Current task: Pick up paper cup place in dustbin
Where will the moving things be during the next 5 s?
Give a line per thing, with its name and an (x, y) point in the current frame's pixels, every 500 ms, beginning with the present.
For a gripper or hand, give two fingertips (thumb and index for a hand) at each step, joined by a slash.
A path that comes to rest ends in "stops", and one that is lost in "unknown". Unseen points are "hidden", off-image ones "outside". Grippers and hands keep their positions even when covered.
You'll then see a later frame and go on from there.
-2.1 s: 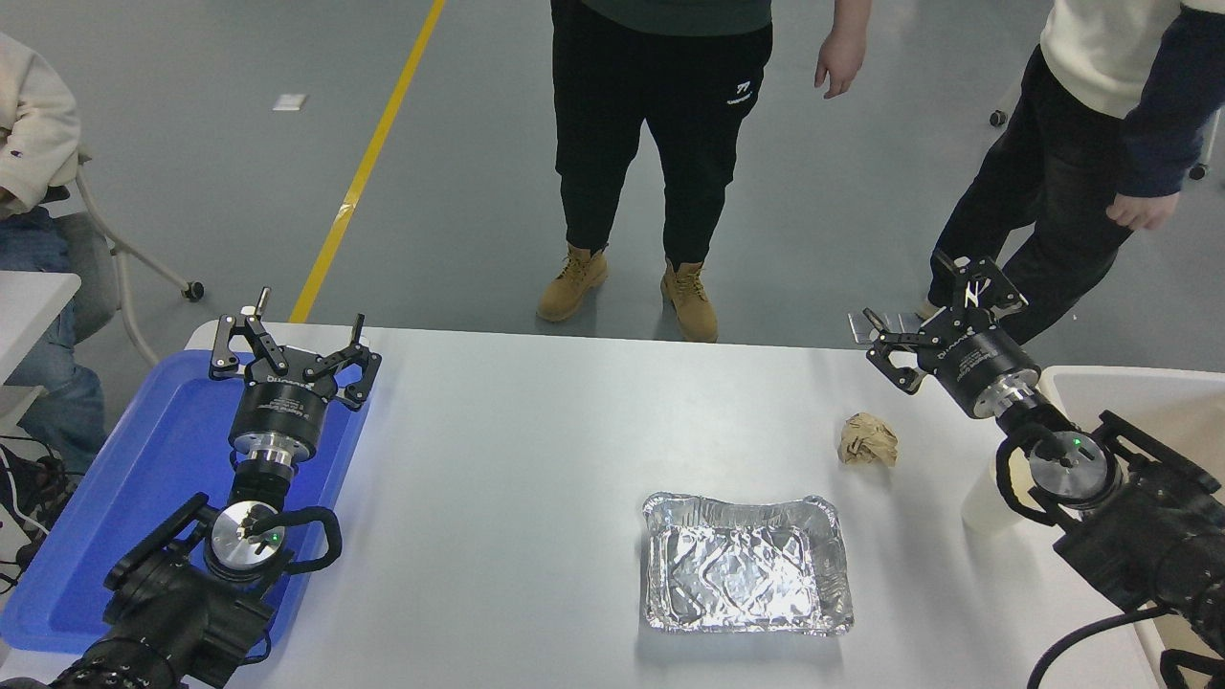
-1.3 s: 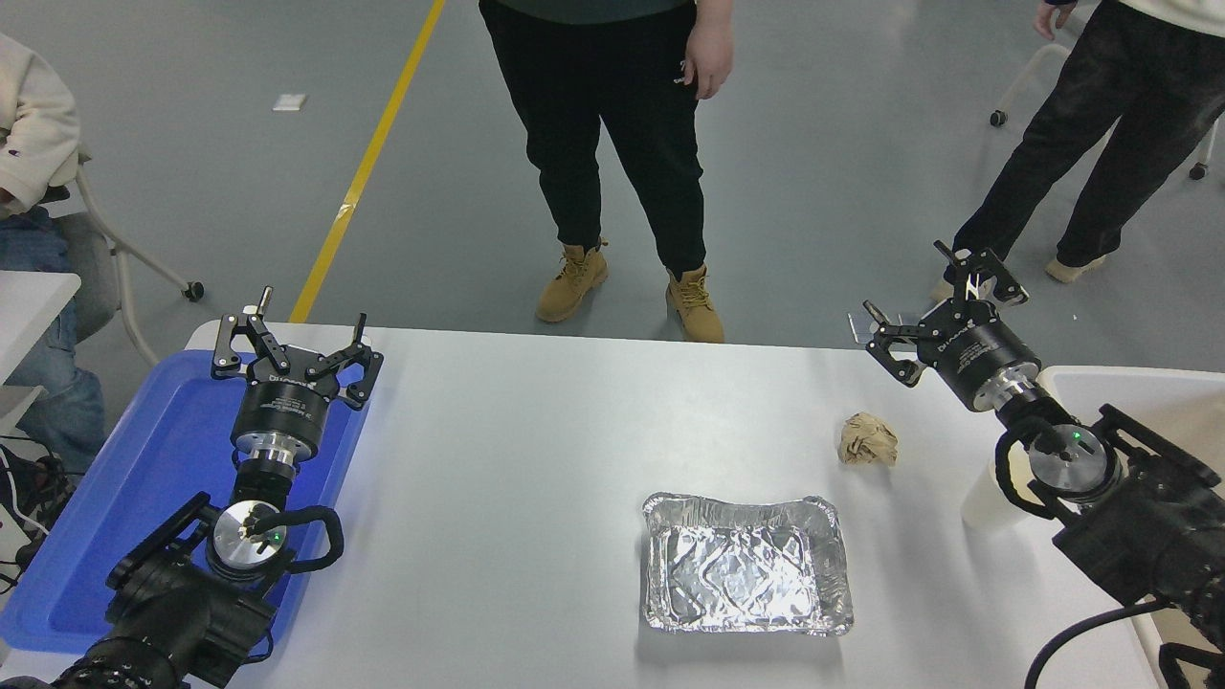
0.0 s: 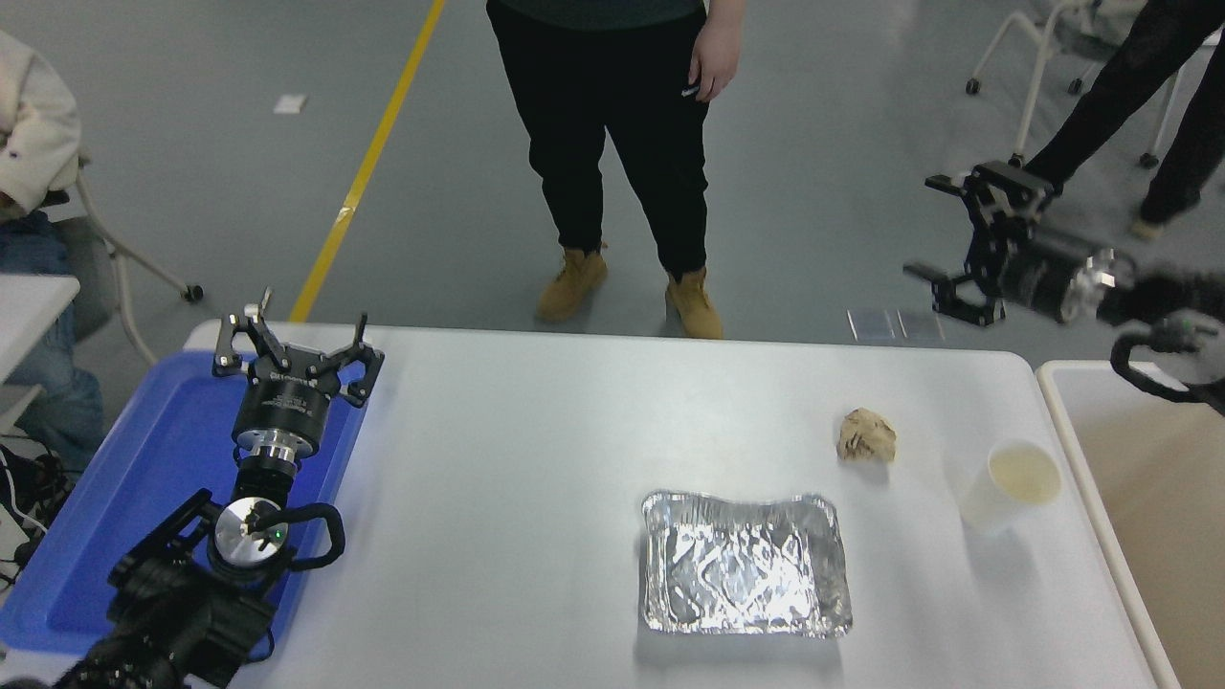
small white drinking cup: hidden hidden hidden (464, 47) (457, 73) (465, 80) stops
left hand: outside outside outside (472, 21)/(452, 71) (468, 52)/(446, 91) (475, 61)/(455, 100) stops
right hand: (691, 84)/(699, 101) (684, 71)/(689, 88) (685, 64)/(690, 79) (678, 57)/(684, 75) (657, 57)/(665, 76) (654, 62)/(662, 83) (645, 65)/(653, 86) stops
robot's right gripper: (926, 181)/(906, 263) (839, 240)/(866, 310) (838, 311)/(899, 354) (851, 378)/(933, 386) (837, 408)/(933, 405) (814, 431)/(919, 432) (809, 428)/(916, 430) (810, 423)/(916, 427) (827, 438)/(922, 436) (947, 457)/(1034, 440) (1020, 461)/(1105, 449)

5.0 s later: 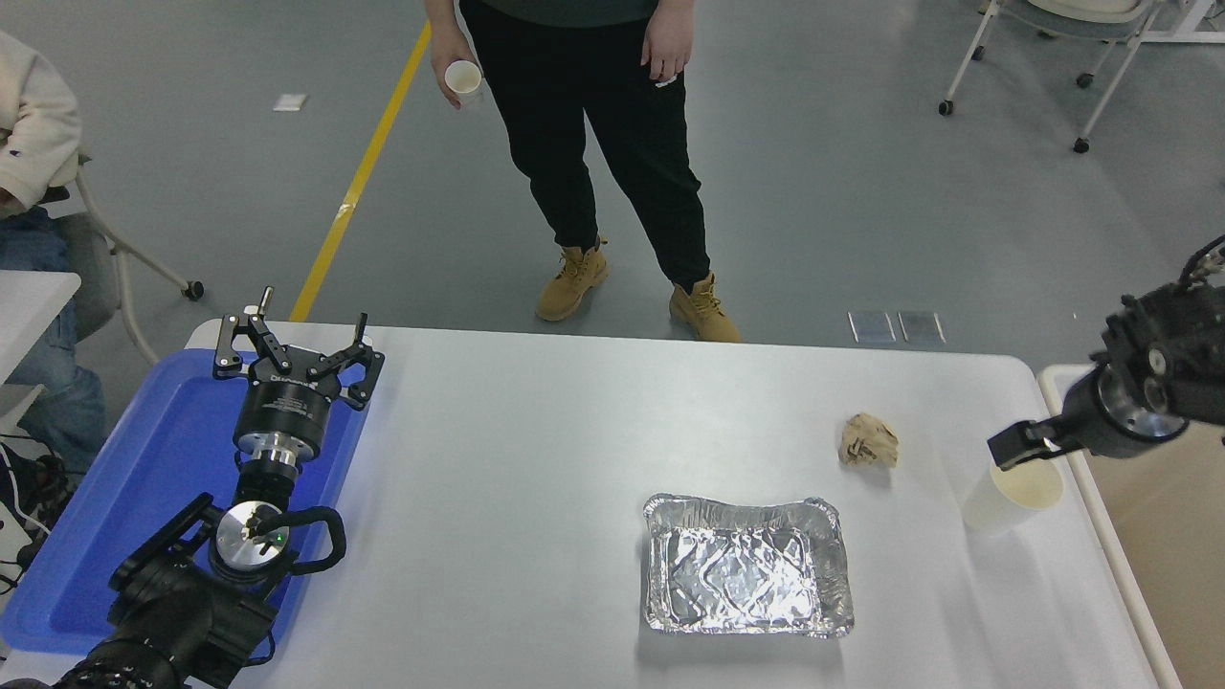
white paper cup: (1011, 490) (1011, 490) (1011, 490) (1014, 487) (1013, 463) (1038, 379) (1093, 319) (1156, 311) hidden hidden hidden
robot's right gripper: (1019, 461)/(1104, 449) (1049, 472)/(1134, 460) (1036, 486)/(1104, 476) (1052, 486)/(1052, 486) (1031, 459)/(1031, 459) (1056, 364)/(1056, 364) (1130, 312)/(1130, 312) (1190, 298)/(1190, 298) outside outside outside

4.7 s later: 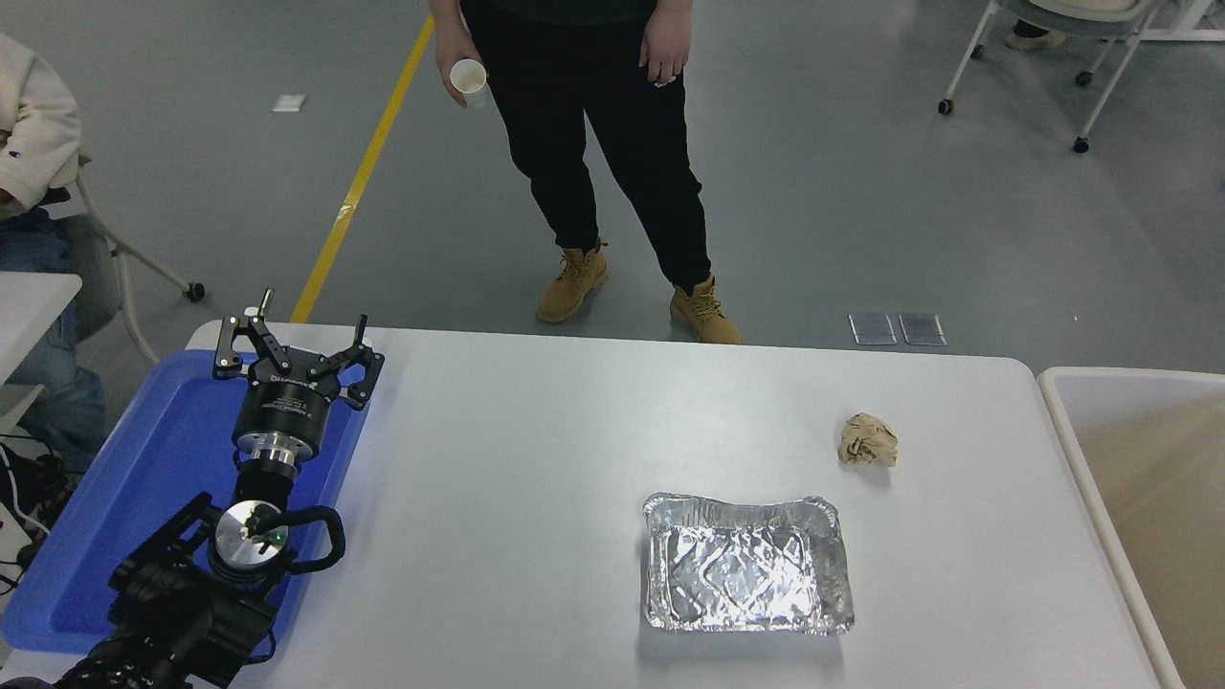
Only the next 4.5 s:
small white drinking cup: (469, 80) (480, 90) (480, 88) (488, 75) (492, 73) (492, 61) (493, 48) (492, 36) (489, 29) (488, 27)
left hand: (480, 65)/(463, 105) (490, 71)/(471, 111) (490, 69)/(473, 109) (496, 49)/(478, 98) (498, 46)/(482, 98) (498, 35)/(480, 86) (498, 19)/(484, 74) (495, 7)/(484, 63) (490, 1)/(480, 56) (488, 0)/(478, 54)
right hand: (641, 65)/(651, 82) (654, 63)/(666, 82) (645, 63)/(657, 80) (636, 61)/(647, 79) outside outside outside (650, 53)/(657, 70) (608, 62)/(612, 81) (676, 78)/(685, 94)
robot's right gripper: outside outside outside (1185, 492)/outside (1122, 456)/(1213, 475) (1091, 379)/(1179, 397) (989, 369)/(1070, 376) (891, 376)/(970, 370) (820, 407)/(904, 397) (836, 419)/(931, 413)

